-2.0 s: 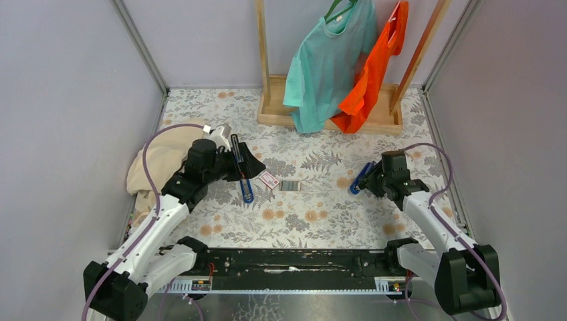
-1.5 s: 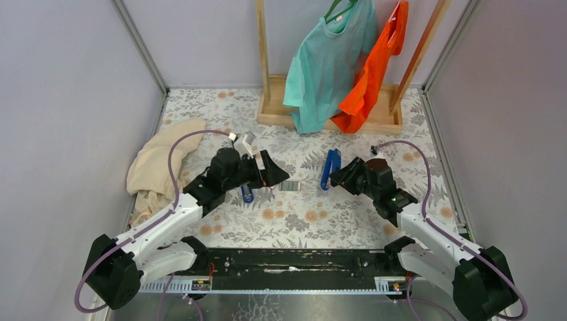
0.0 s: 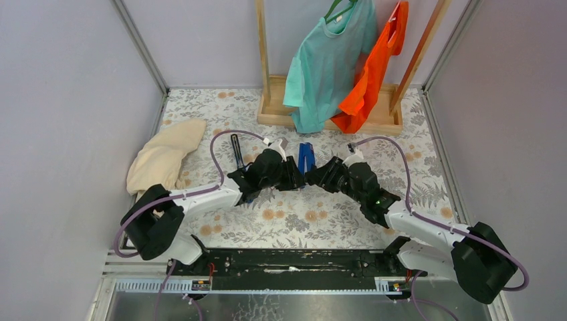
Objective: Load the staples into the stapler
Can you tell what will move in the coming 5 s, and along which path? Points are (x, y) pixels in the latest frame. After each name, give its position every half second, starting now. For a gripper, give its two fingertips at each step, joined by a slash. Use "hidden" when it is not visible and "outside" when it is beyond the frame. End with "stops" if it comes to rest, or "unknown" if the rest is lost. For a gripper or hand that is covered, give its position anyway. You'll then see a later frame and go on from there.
orange shirt: (372, 74) (372, 74) (372, 74) (372, 71) (373, 66) (374, 61) (374, 66) (373, 69) (373, 71) stops
robot's left gripper: (300, 181)/(307, 180) (300, 180)/(301, 180) (294, 185)/(296, 185) (301, 199)/(302, 200) (301, 209)/(302, 210) (299, 212)/(300, 212) (295, 202)/(296, 202) (296, 197)/(297, 197) stops
robot's right gripper: (306, 173)/(311, 175) (309, 171)/(314, 172) (328, 146)/(333, 147) (332, 125)/(339, 126) (319, 134)/(325, 136) (315, 133)/(326, 136) (312, 134)/(329, 139) (298, 155)/(315, 158) (295, 161)/(306, 163) (295, 163)/(301, 164) (297, 163)/(301, 164)

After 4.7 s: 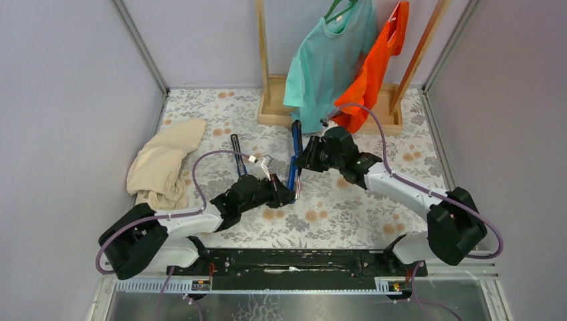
blue stapler: (295, 162) (299, 161) (325, 173) (334, 174) stops
robot's left gripper: (298, 194)/(299, 194) (291, 195)/(301, 195) (276, 187)/(293, 187) (244, 179)/(264, 173) (229, 183)/(250, 176) stops
robot's right gripper: (295, 163)/(299, 163) (300, 161)/(305, 162) (324, 172)/(329, 171) (331, 175)/(336, 174) (328, 174)/(340, 171) (312, 173)/(328, 168) (287, 178)/(302, 173) (284, 177)/(293, 174) (286, 180)/(294, 176) (292, 179)/(299, 177) (297, 184)/(299, 184)

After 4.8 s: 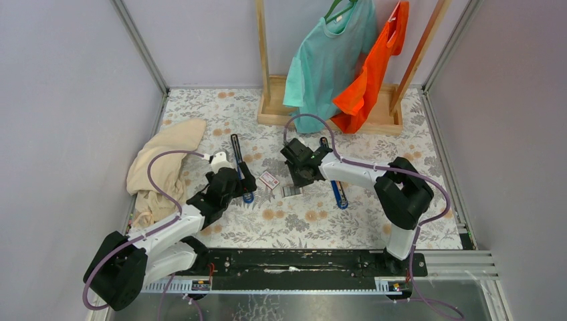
silver staple strip: hidden hidden hidden hidden hidden hidden (292, 167) (286, 163) (282, 165) stops
robot's left gripper: (232, 184)/(253, 177) (232, 184)/(254, 177) (233, 184)/(254, 178) (233, 184)/(255, 178) (237, 180)/(258, 174) (250, 174)/(266, 168) (267, 165)/(274, 164) (277, 164)/(279, 165) (280, 164)/(280, 165) stops
robot's right gripper: (297, 185)/(300, 184) (297, 186)/(299, 186) (298, 188)/(300, 187) (298, 187)/(298, 187) (300, 186)/(300, 186) (299, 175)/(299, 175) (295, 167)/(295, 167) (287, 160)/(287, 160) (282, 162)/(282, 162) stops

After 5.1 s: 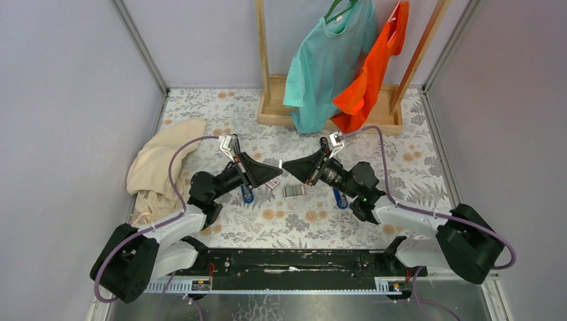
robot's left gripper: (282, 167)/(282, 167) (279, 161)/(281, 162) (274, 164)/(276, 165) (278, 169)/(279, 170) (280, 170)/(281, 172) (280, 170)/(281, 172) (273, 167)/(280, 176) (234, 152)/(257, 159) (209, 152)/(237, 153) (201, 152)/(229, 150) (200, 152)/(228, 150)
robot's right gripper: (283, 163)/(284, 162) (292, 162)/(299, 155) (288, 166)/(295, 151) (283, 166)/(286, 151) (282, 168)/(283, 158) (283, 167)/(283, 164) (295, 175)/(295, 175) (318, 174)/(319, 174) (335, 176)/(336, 176) (340, 180)/(340, 180) (341, 182)/(341, 182)

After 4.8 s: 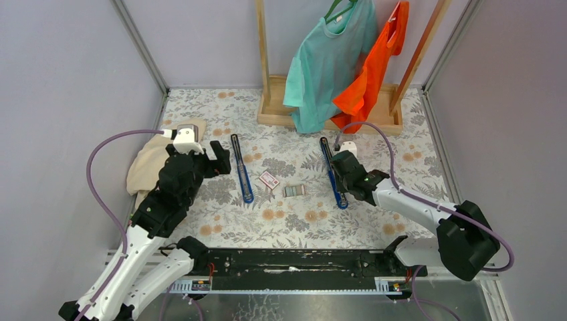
robot's right gripper: (340, 182)/(341, 182) (341, 183)/(341, 183) (341, 185)/(343, 184) (338, 187)/(349, 185) (339, 180)/(350, 179) (339, 182)/(351, 181) (343, 190)/(355, 190) (331, 185)/(344, 183) (304, 183)/(313, 181) (296, 185)/(300, 185) (295, 188)/(297, 188)

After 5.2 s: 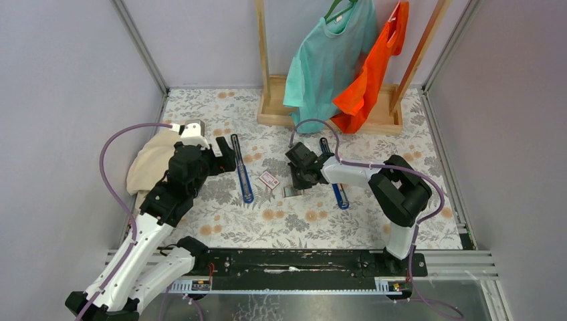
silver staple strip: hidden hidden hidden (291, 168) (287, 157) (282, 157) (281, 157) (281, 158) (281, 161) (279, 166) (277, 171)
robot's left gripper: (207, 154)/(233, 151) (207, 154)/(233, 151) (215, 155)/(240, 153) (241, 160)/(260, 157) (264, 158)/(274, 157) (275, 158)/(279, 158) (282, 160)/(284, 160) (283, 160)/(284, 160) (281, 160)/(282, 161) (275, 160)/(277, 161) (277, 173)/(278, 175)
robot's right gripper: (296, 188)/(296, 188) (297, 187)/(297, 187) (296, 178)/(296, 178) (295, 164)/(295, 164) (290, 152)/(290, 152) (284, 152)/(284, 152) (283, 152)/(283, 152) (282, 153)/(282, 153) (285, 161)/(287, 158) (290, 162)/(296, 154) (282, 168)/(286, 155)

